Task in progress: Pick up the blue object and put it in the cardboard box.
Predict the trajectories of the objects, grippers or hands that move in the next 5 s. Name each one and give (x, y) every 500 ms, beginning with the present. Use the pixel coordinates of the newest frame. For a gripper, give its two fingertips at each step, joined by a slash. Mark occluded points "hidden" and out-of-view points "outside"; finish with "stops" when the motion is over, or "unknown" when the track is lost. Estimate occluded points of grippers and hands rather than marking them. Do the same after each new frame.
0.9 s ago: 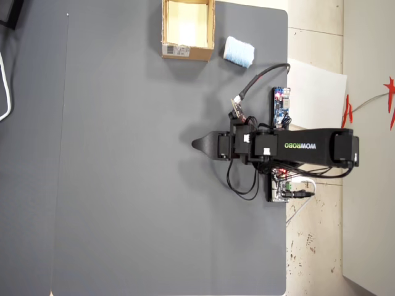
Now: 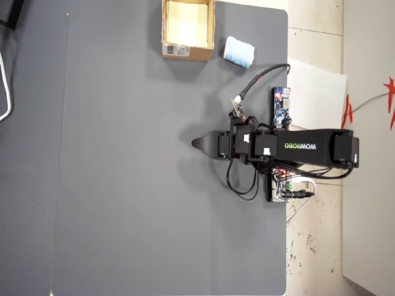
black robot gripper: (192, 143)/(195, 144) (192, 143)/(195, 143) (192, 143)/(195, 143) (193, 137)/(196, 141) (198, 112)/(199, 128) (204, 86)/(203, 115) (214, 61)/(210, 96) (227, 43)/(219, 76) (237, 36)/(229, 68) (242, 38)/(235, 67) (239, 36)/(234, 63)

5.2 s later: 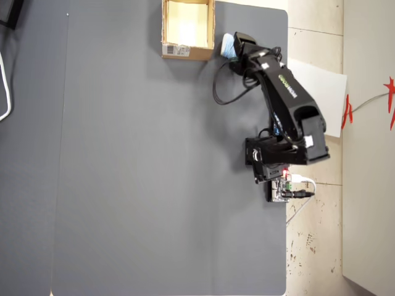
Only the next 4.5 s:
light blue spool of twine: (236, 49) (239, 46) (225, 24) (204, 11) (186, 18) (188, 28) stops
black robot gripper: (238, 36)/(234, 61) (239, 31)/(236, 55) (223, 12)/(223, 36) (203, 0)/(205, 24) (184, 11)/(188, 33) (183, 48)/(188, 66) (187, 103)/(191, 111) (191, 139)/(194, 140) stops

